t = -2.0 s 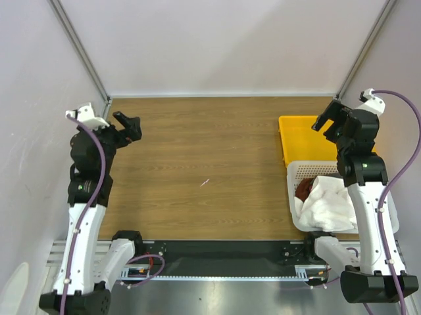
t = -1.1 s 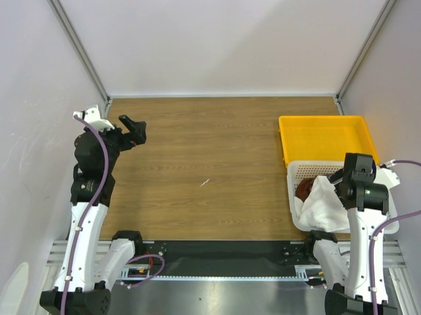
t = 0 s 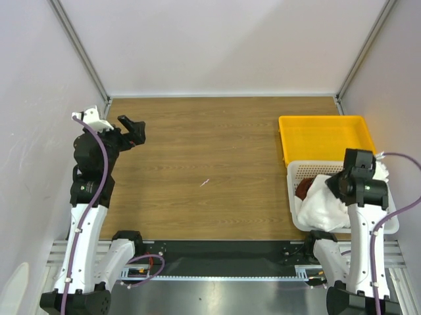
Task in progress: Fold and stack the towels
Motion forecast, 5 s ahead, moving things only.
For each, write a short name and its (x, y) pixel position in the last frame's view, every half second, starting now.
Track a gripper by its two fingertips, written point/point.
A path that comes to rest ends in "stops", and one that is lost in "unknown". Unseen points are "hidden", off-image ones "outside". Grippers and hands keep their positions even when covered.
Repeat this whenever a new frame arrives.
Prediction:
white towel: (328, 202) (328, 182) (243, 128) (184, 132) (181, 150) (191, 154) (194, 154) (194, 154) (194, 154) (189, 153) (176, 155)
robot's left gripper: (120, 128)/(143, 122) (119, 128)/(142, 122) (116, 129)/(139, 122) (94, 139)/(117, 126) (106, 141)/(124, 127) (141, 184)/(154, 168) (148, 186)/(161, 171) (159, 187)/(171, 174) (166, 183)/(168, 181) (148, 163)/(148, 163) (112, 166)/(112, 166)
robot's right gripper: (331, 187)/(331, 187) (326, 141)/(326, 141) (241, 75)/(241, 75) (181, 115)/(181, 115) (190, 154)/(190, 154) (220, 152)/(220, 152) (221, 157)/(229, 158) (227, 137)/(246, 139) (230, 138)/(249, 141) (220, 135)/(239, 137) (205, 123)/(222, 127)

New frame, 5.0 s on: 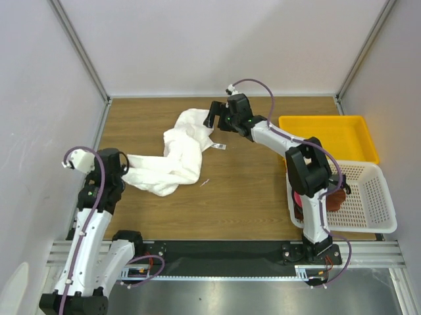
white towel: (175, 155) (168, 157) (167, 157) (168, 157) (181, 147) (185, 151) (200, 169) (199, 154) (196, 145) (190, 147) (190, 147)
robot's left gripper: (112, 166)/(112, 166) (88, 175)/(88, 175) (83, 179)/(83, 179) (82, 176)/(82, 176) (71, 154)/(71, 154) (55, 146)/(55, 146) (79, 162)/(79, 162) (79, 134)/(79, 134) (92, 136)/(92, 136) (105, 168)/(105, 168) (105, 175)/(105, 175)
robot's right gripper: (205, 123)/(222, 127) (199, 123)/(216, 126) (199, 128)/(215, 130) (206, 129)/(206, 129) (226, 103)/(226, 103) (253, 102)/(253, 102) (261, 121)/(261, 121) (246, 104)/(246, 104) (241, 109)/(241, 109) (235, 132)/(253, 133) (248, 159)/(263, 162)

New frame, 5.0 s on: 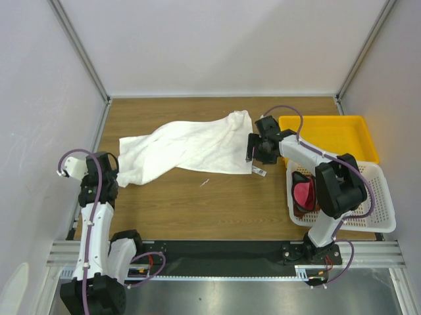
white towel: (190, 147) (190, 147) (190, 147) (190, 147) (190, 147) (191, 150) (196, 165) (195, 168) (194, 172) (193, 180) (192, 183)
robot's left gripper: (105, 175)/(105, 175) (105, 175)/(105, 175) (105, 175)/(105, 175) (104, 174)/(104, 174) (104, 174)/(104, 174) (96, 161)/(96, 161) (85, 152)/(85, 152) (91, 157)/(91, 157) (82, 177)/(82, 177) (86, 207)/(88, 194) (110, 144)/(121, 133)
robot's right gripper: (248, 160)/(263, 162) (245, 165)/(256, 167) (245, 168)/(251, 169) (247, 170)/(252, 172) (248, 172)/(250, 172) (256, 166)/(256, 166) (266, 190)/(266, 190) (268, 191)/(268, 191) (277, 182)/(277, 182) (275, 195)/(281, 196) (254, 150)/(272, 153)

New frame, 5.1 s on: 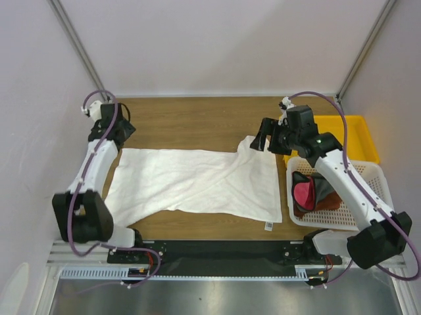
white towel: (191, 184) (191, 184) (191, 184) (189, 180) (186, 175) (184, 171) stops
robot's left gripper: (115, 141)/(126, 131) (120, 151)/(131, 142) (120, 153)/(129, 145) (124, 150)/(126, 148) (121, 139)/(121, 139) (114, 124)/(114, 124) (112, 119)/(112, 119) (110, 115)/(110, 115) (106, 111)/(106, 111) (101, 117)/(114, 107) (143, 115)/(162, 106)
robot's right gripper: (251, 146)/(269, 149) (250, 150)/(267, 154) (252, 149)/(269, 154) (253, 149)/(271, 155) (253, 149)/(271, 154) (243, 161)/(259, 164) (237, 182)/(249, 183) (240, 186)/(250, 186) (241, 185)/(251, 186) (244, 173)/(257, 173) (248, 153)/(260, 155)

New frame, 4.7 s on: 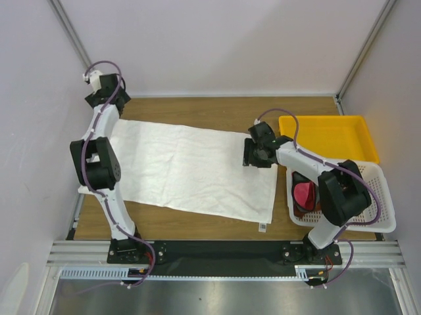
robot's left gripper: (104, 112)/(120, 100) (167, 141)/(186, 135) (208, 184)/(225, 185) (222, 198)/(239, 201) (230, 197)/(246, 200) (227, 190)/(246, 193) (156, 170)/(173, 158) (131, 184)/(142, 167) (130, 193)/(137, 175) (122, 197)/(123, 178) (125, 198)/(129, 180)
robot's right gripper: (245, 164)/(258, 165) (252, 148)/(264, 151) (255, 147)/(266, 150) (253, 141)/(264, 143) (252, 133)/(262, 135) (251, 132)/(262, 133) (213, 118)/(227, 117) (209, 130)/(223, 129) (206, 133)/(220, 133) (211, 144)/(224, 144) (224, 134)/(237, 135)

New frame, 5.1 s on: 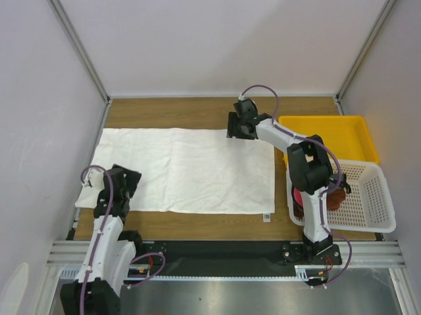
robot's left gripper: (128, 191)/(136, 173) (159, 192)/(177, 184) (164, 197)/(183, 192) (165, 199)/(184, 195) (169, 202)/(186, 199) (171, 205)/(185, 202) (171, 205)/(183, 202) (172, 205)/(182, 202) (173, 207)/(187, 205) (177, 201)/(194, 199) (179, 203)/(194, 202)
robot's right gripper: (229, 136)/(243, 137) (245, 144)/(258, 146) (249, 141)/(262, 144) (249, 134)/(262, 136) (216, 119)/(230, 120) (187, 125)/(200, 126) (178, 126)/(190, 127) (180, 130)/(193, 131) (182, 128)/(194, 129) (183, 131)/(194, 131) (186, 131)/(192, 131)

